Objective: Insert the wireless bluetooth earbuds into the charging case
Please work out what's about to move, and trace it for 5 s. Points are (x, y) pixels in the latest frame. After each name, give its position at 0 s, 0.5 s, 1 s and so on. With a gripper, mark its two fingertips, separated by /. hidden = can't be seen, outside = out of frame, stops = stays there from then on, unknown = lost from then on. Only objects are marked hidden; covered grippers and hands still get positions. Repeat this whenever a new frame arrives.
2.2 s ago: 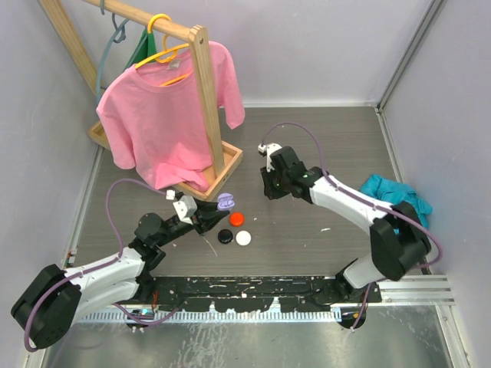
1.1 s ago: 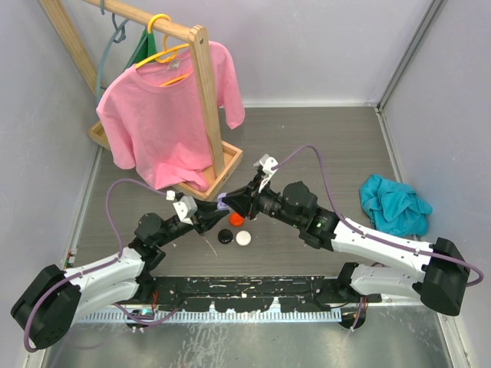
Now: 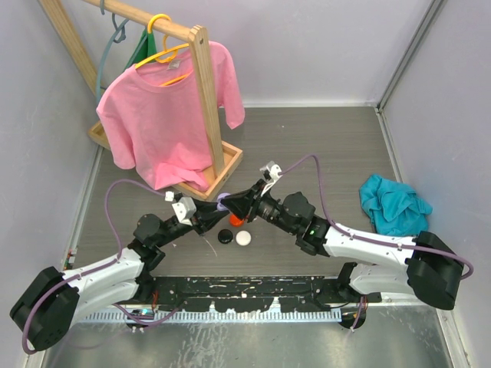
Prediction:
robot's right gripper: (222, 199)/(225, 197) (223, 200)/(228, 197) (221, 202)/(227, 197) (222, 204)/(227, 199) (222, 207)/(228, 201) (218, 212)/(224, 204) (223, 211)/(229, 203) (220, 205)/(226, 198) (216, 200)/(224, 193) (218, 197)/(226, 192) (222, 195)/(227, 191)

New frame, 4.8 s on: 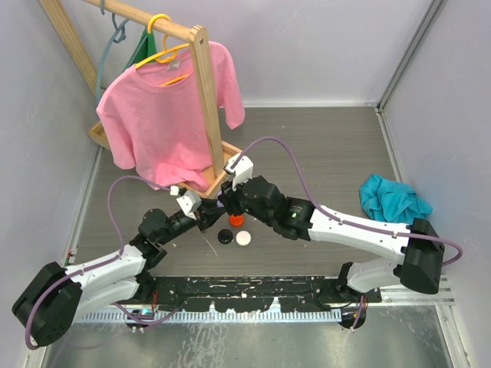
purple round charging case: (223, 200) (223, 199) (223, 198) (223, 197) (223, 197) (224, 200) (227, 204) (231, 209) (232, 210) (242, 196) (250, 204)
robot's left gripper: (224, 201)/(227, 206) (224, 201)/(227, 206) (224, 201)/(227, 206) (223, 200)/(227, 205) (224, 200)/(227, 205) (226, 203)/(229, 208) (232, 211)/(234, 217) (233, 213)/(235, 219) (234, 209)/(236, 214) (239, 199)/(242, 204) (248, 212)/(252, 213)
robot's right gripper: (220, 196)/(227, 191) (223, 196)/(227, 193) (222, 202)/(225, 200) (225, 202)/(229, 200) (219, 209)/(224, 204) (218, 207)/(227, 199) (228, 202)/(239, 188) (225, 219)/(232, 205) (231, 217)/(236, 203) (259, 206)/(276, 195) (282, 204)/(303, 198)

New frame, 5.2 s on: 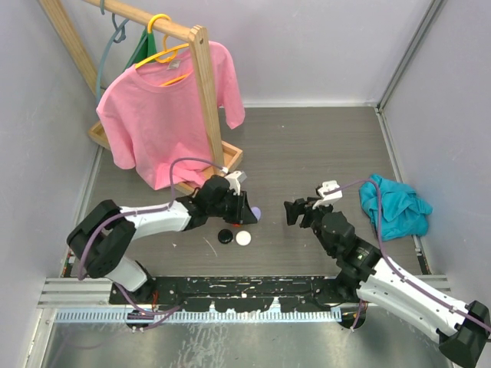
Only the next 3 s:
robot's left gripper: (251, 219)/(255, 219) (250, 224)/(257, 224) (243, 223)/(258, 224) (206, 209)/(227, 208) (162, 215)/(187, 210) (151, 218)/(175, 211) (152, 219)/(175, 212)
robot's right gripper: (285, 202)/(307, 198) (285, 203)/(307, 199) (286, 204)/(309, 200) (292, 206)/(319, 202) (302, 203)/(330, 203) (308, 198)/(336, 201) (310, 199)/(337, 201)

